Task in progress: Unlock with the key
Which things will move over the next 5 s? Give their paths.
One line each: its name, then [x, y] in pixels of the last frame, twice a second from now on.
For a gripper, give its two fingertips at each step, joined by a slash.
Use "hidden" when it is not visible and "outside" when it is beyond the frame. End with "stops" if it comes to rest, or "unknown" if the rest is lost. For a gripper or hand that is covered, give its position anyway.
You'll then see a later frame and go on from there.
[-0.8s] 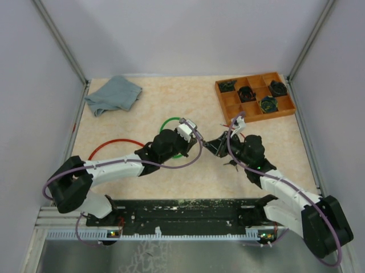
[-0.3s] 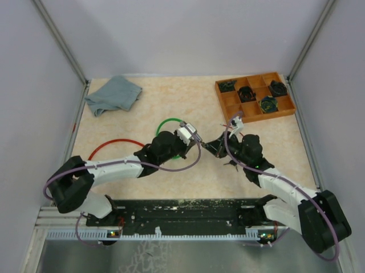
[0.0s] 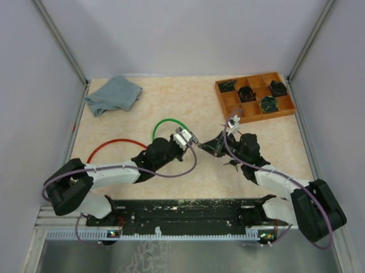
green cable lock: [173, 139] [172, 129] [173, 134] [176, 137] [178, 139] [178, 142] [179, 143] [179, 145] [183, 145] [188, 143] [187, 144]
small silver key: [200, 146] [195, 139] [198, 145] [201, 147] [202, 149] [200, 152] [198, 152] [199, 149] hidden hidden [212, 155]
robot's left gripper: [192, 143]/[192, 143] [190, 135]/[190, 135] [191, 139]/[191, 139] [195, 141]/[195, 141] [192, 148]/[192, 148] [192, 149]/[192, 149] [193, 149]/[193, 149] [193, 148]/[193, 148] [193, 146]/[193, 146] [189, 146]/[193, 151] [163, 132]/[182, 138]
robot's right gripper: [200, 144]/[200, 145] [196, 138]/[196, 138] [202, 136]/[205, 135] [204, 151]/[209, 144] [197, 158]/[199, 150] [200, 156]/[200, 151] [197, 154]/[198, 150] [198, 148]/[198, 148] [206, 140]/[206, 140] [217, 139]/[218, 139] [215, 145]/[216, 144]

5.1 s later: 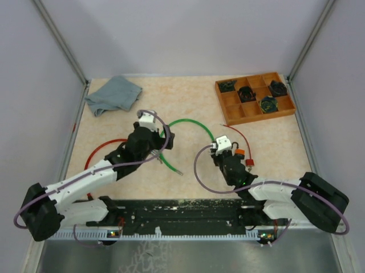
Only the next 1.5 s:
robot's left gripper: [154, 132]/[173, 134] [139, 139]/[156, 136] [114, 135]/[132, 132] unknown
robot's right gripper: [213, 146]/[217, 144] [218, 141]/[237, 140] [237, 141]/[257, 142] unknown

